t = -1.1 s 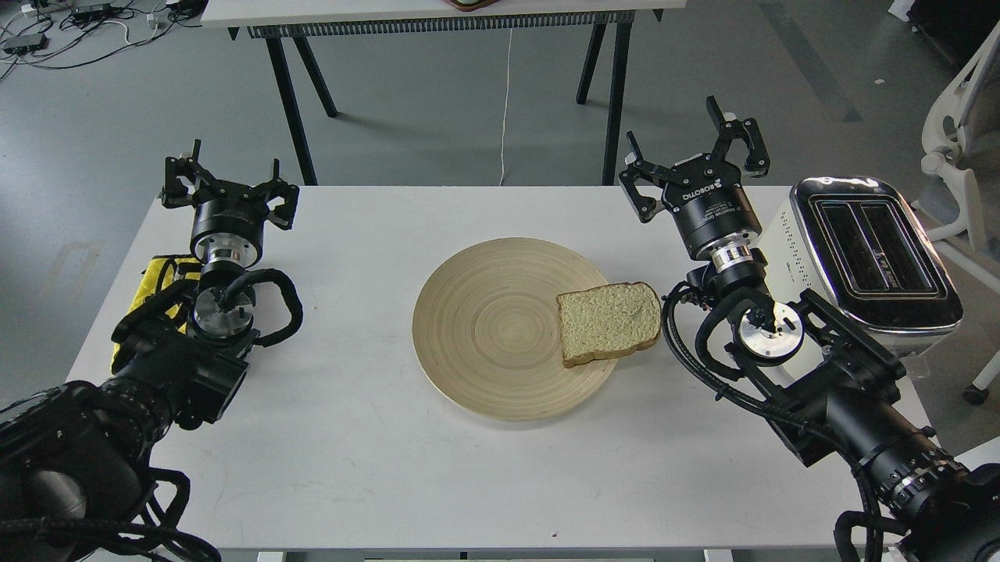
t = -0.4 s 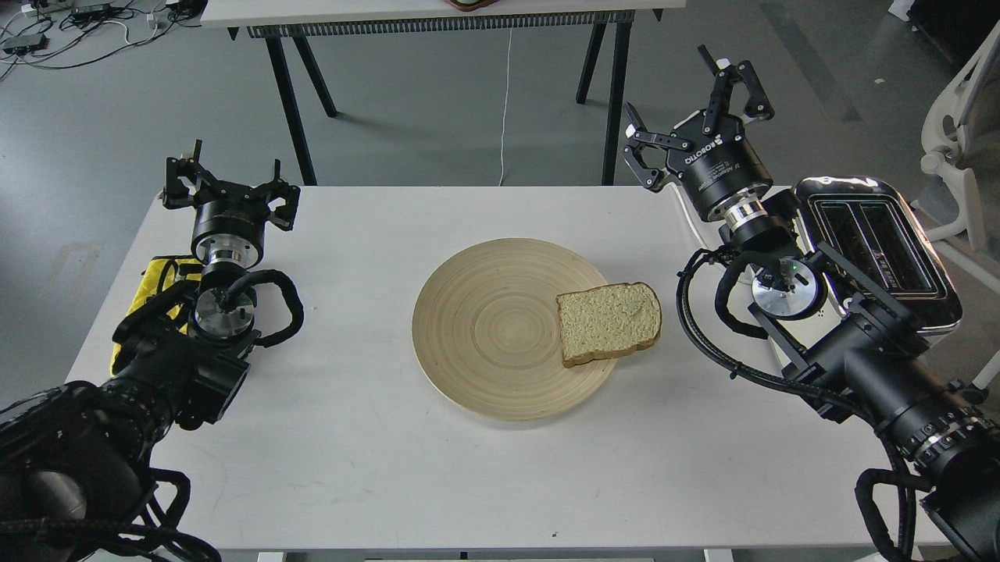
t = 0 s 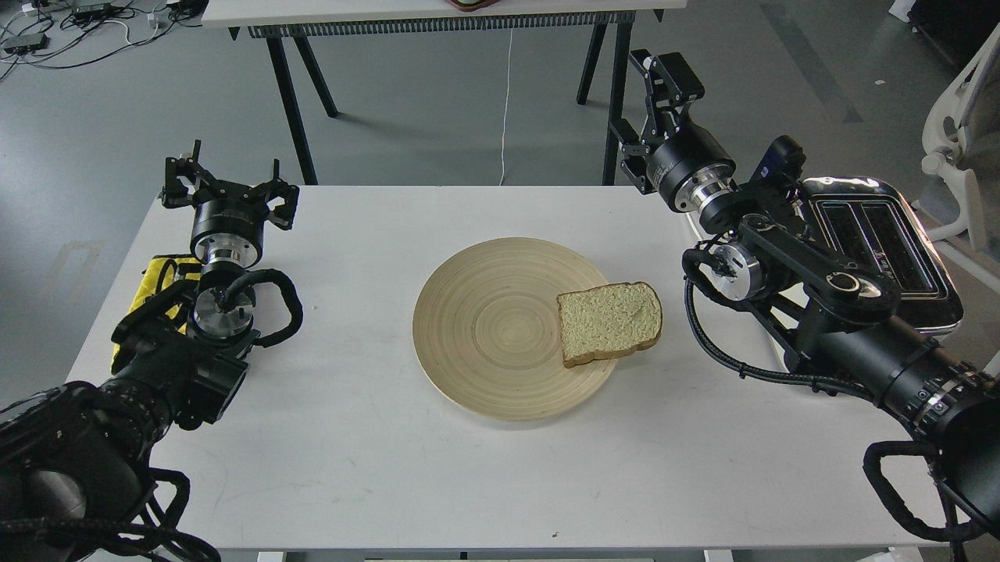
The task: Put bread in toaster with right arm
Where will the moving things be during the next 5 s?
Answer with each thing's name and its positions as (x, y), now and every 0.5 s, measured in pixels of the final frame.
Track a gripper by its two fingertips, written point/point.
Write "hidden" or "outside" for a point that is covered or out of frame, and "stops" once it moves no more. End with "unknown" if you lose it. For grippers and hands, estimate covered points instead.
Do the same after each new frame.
slice of bread: (608, 323) (608, 323) (608, 323) (608, 323) (608, 323) (612, 313) (632, 255) (730, 180) (911, 163) (961, 188) (923, 195)
robot's right gripper: (636, 57)/(618, 120) (700, 156)/(695, 209) (706, 228)/(708, 276) (668, 280)/(677, 324) (634, 297)/(643, 327) (635, 315)/(638, 321) (650, 271)/(650, 271) (772, 123)/(772, 123) outside outside (970, 168)/(970, 168)

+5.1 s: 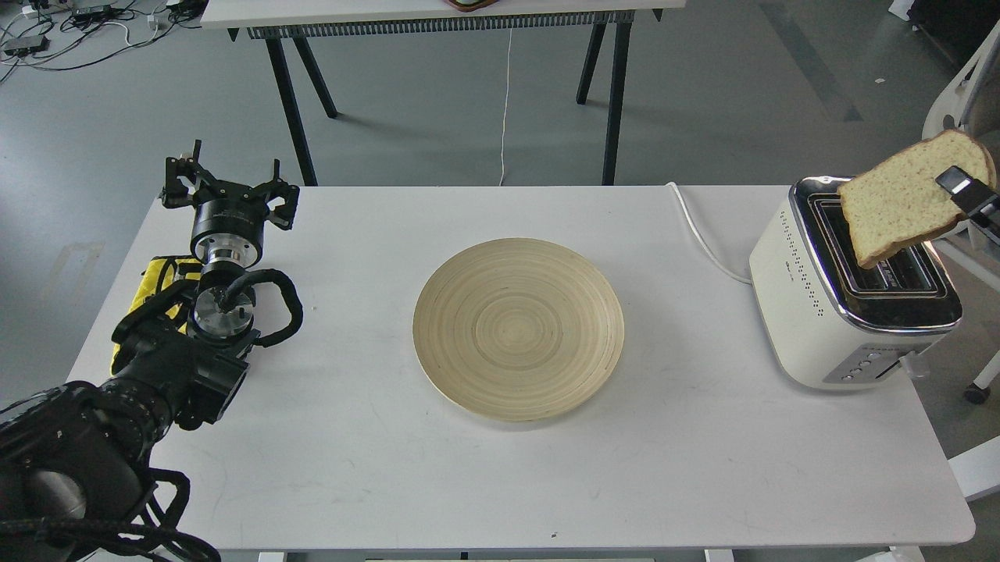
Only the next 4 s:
slice of bread: (914, 197) (906, 210) (904, 214) (896, 218) (895, 223) (879, 223) (868, 231) (858, 239) (852, 244)
robot's right gripper: (946, 176)/(946, 176) (957, 191)/(957, 191) (930, 190)/(930, 191) (922, 199)/(922, 199) (926, 203)/(930, 205) (878, 200)/(907, 220) (876, 126)/(897, 163) (791, 44)/(736, 114) (699, 115)/(631, 153)

